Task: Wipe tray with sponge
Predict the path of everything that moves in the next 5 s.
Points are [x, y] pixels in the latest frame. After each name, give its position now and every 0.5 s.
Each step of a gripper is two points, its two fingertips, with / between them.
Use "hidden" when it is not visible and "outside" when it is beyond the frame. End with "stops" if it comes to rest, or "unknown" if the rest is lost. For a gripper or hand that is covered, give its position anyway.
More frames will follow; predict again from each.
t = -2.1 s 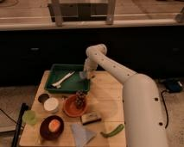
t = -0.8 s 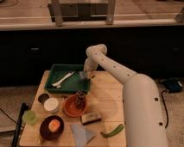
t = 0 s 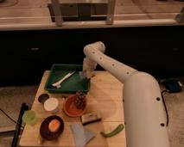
blue-gray sponge: [83, 75] [80, 73] [77, 75] [74, 77] [75, 81] [76, 84] [77, 82] [74, 80] [73, 83] [76, 86] [77, 81]
robot's right gripper: [84, 74]/[84, 73] [81, 72]/[80, 71] [77, 74]/[77, 73] [75, 77]/[74, 76] [75, 82]/[75, 81] [76, 83]/[76, 83] [79, 79]/[78, 79] [73, 78]/[72, 78] [71, 83]/[71, 83] [77, 84]/[76, 83] [77, 79]/[77, 78]

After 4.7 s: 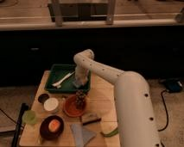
blue-gray sponge: [78, 84] [76, 80] [74, 83] [75, 85] [78, 82] [75, 81] [71, 84] [76, 83] [80, 81] stops
robot's right gripper: [78, 81]/[77, 81] [76, 79]/[75, 78] [71, 82]/[71, 82] [77, 84]/[76, 84] [79, 80]/[79, 79] [73, 79]/[72, 78] [72, 83]/[71, 83] [79, 83]/[79, 83] [79, 79]/[79, 78] stops

